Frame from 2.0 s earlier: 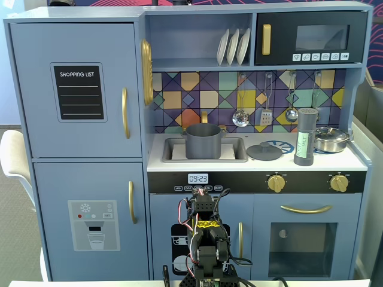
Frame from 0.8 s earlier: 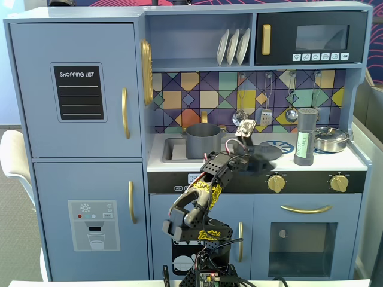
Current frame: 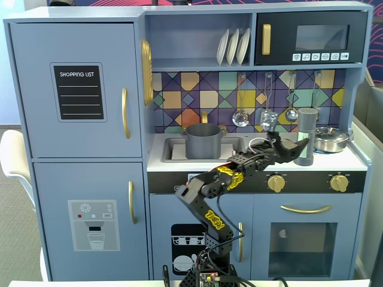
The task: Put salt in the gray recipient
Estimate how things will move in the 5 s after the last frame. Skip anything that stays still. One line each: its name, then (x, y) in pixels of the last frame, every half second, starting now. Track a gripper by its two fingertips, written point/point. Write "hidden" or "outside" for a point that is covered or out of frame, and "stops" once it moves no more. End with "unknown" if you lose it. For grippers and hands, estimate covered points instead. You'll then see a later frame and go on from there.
gray salt shaker: (305, 137) (305, 137) (305, 137) (273, 123) (242, 109) (210, 96) (201, 100) (193, 105) (180, 99) (181, 100) (186, 103)
black robot gripper: (309, 139)/(287, 140) (318, 141)/(296, 139) (322, 136)/(297, 135) (285, 126)/(269, 118) (248, 116)/(240, 102) (211, 106)/(211, 85) (199, 110)/(206, 91) (187, 113)/(200, 98) (174, 107)/(190, 89) (174, 107)/(191, 90) (179, 111)/(196, 94)

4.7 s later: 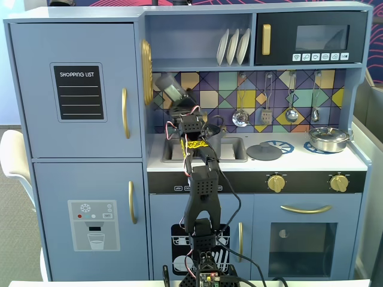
gray salt shaker: (181, 100) (189, 106) (189, 95) (254, 104) (296, 119) (302, 128) (302, 136) stops
black robot gripper: (174, 108)/(191, 90) (182, 114)/(199, 97) (183, 104)/(198, 87) (257, 113)/(250, 94) (308, 115)/(286, 113) (316, 122)/(292, 123) (316, 130)/(293, 130) (320, 134)/(294, 133) (255, 153)/(244, 152) (209, 174)/(205, 174) (202, 191)/(199, 191)

